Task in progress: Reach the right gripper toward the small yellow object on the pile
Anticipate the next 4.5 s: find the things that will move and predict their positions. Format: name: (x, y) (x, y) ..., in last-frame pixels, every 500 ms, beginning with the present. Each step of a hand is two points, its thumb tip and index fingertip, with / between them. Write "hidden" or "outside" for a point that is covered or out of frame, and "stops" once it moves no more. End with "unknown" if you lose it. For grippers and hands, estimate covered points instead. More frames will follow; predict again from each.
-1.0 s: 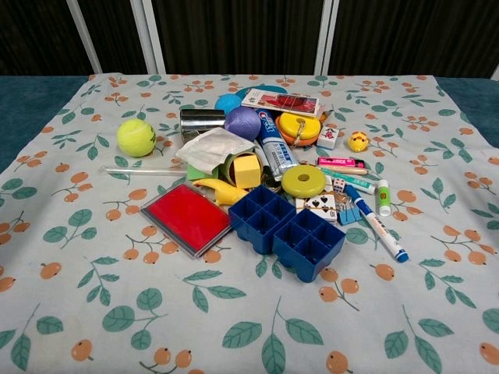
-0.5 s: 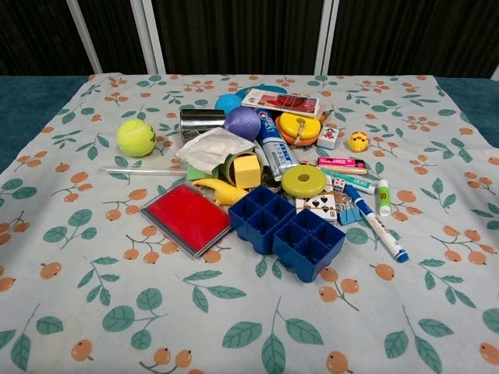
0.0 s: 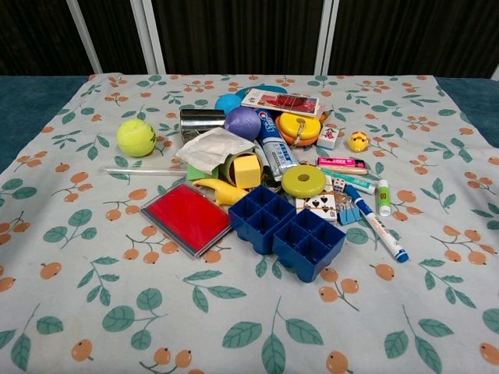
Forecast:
small yellow toy: (358, 141) (358, 141) (358, 141) (358, 141) (358, 141) (358, 141) (358, 141) (359, 140) (365, 129) (374, 94)
black robot hand: outside outside (439, 146)/(429, 76) (398, 149)/(398, 93) (377, 157)/(376, 111) (364, 154)/(364, 119) (356, 151)/(357, 125) (352, 149)/(355, 128) (358, 137)/(361, 117) (367, 104)/(370, 83)

